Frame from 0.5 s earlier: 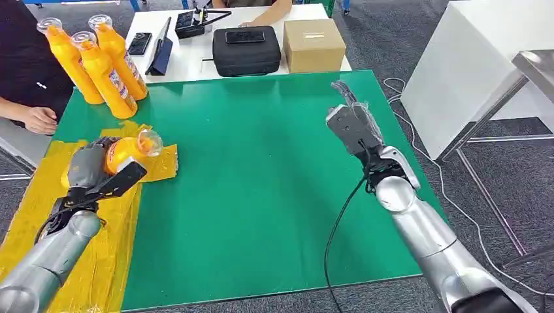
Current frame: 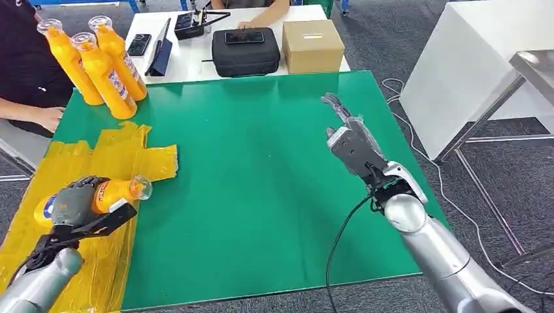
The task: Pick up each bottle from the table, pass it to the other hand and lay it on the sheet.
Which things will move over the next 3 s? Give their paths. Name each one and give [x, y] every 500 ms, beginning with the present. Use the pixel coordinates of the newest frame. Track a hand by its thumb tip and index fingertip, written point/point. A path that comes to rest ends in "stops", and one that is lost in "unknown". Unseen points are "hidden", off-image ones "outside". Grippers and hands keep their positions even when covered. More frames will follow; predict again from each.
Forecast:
orange juice bottle: [90, 201] [95, 205] [100, 210] [100, 210] [84, 161] [67, 111] [57, 81]
left robot hand: [114, 208]/[106, 180] [118, 217]/[112, 182] [121, 227]/[119, 185] [130, 218]/[121, 180] [96, 161]/[105, 125] [61, 104]/[89, 69] [41, 70]/[80, 36]
right robot hand: [329, 131]/[322, 99] [324, 134]/[316, 102] [319, 138]/[310, 105] [322, 137]/[312, 103] [325, 111]/[320, 82] [329, 86]/[328, 62] [331, 71]/[332, 49]
human hand: [65, 110]/[61, 120] [55, 134]/[48, 145] [45, 157]/[36, 170] [81, 193]/[54, 221] outside outside outside

